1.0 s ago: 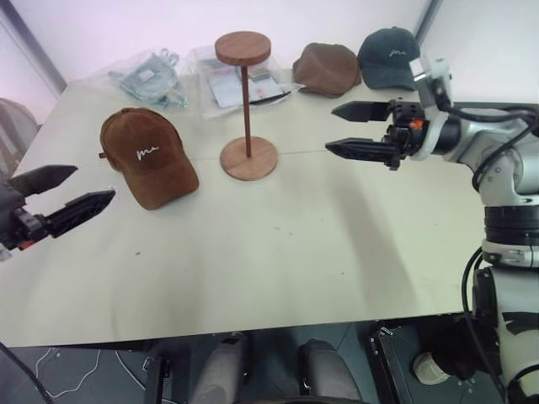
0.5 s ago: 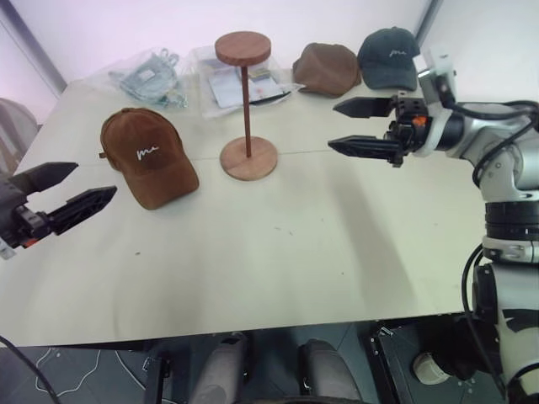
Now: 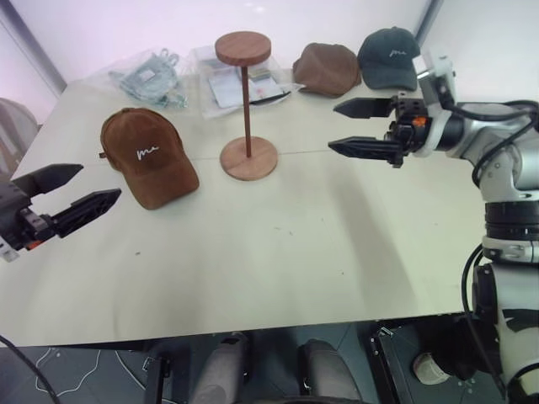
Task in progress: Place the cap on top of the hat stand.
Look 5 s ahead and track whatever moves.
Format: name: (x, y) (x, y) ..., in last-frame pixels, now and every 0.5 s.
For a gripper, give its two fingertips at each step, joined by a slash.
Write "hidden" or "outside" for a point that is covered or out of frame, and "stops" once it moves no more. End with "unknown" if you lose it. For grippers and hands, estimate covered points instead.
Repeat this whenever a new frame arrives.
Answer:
brown baseball cap with white lettering: (148, 157) (148, 157) (148, 157) (148, 157) (153, 156) (157, 155) (159, 153) (146, 139) (136, 63) (182, 14) (221, 21)
left gripper: (83, 166)/(121, 190) (92, 179)/(132, 209) (121, 185)/(157, 215) (136, 183)/(167, 215) (143, 179)/(170, 209) (145, 178)/(162, 200) (144, 182)/(152, 192) (127, 171)/(130, 177) (115, 115)/(118, 121) (151, 55)/(154, 62) (188, 63)/(191, 68)

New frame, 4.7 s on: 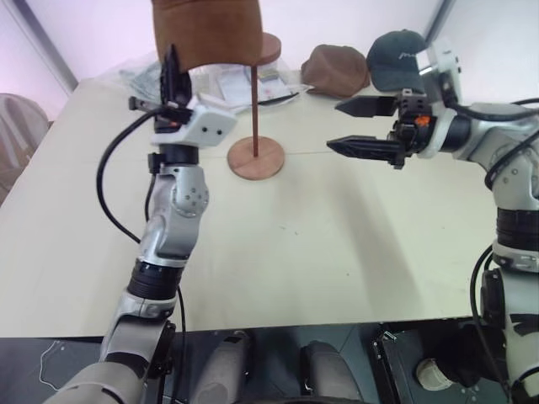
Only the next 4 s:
brown baseball cap with white lettering: (206, 5) (230, 32) (254, 59) (265, 81) (260, 91) (257, 93) stops
left gripper: (172, 45)/(175, 50) (198, 75)/(201, 80) (224, 105)/(227, 110) (239, 128)/(241, 133) (233, 137)/(240, 146) (230, 149)/(243, 162) (224, 163)/(245, 179) (192, 154)/(228, 180) (162, 133)/(201, 163)

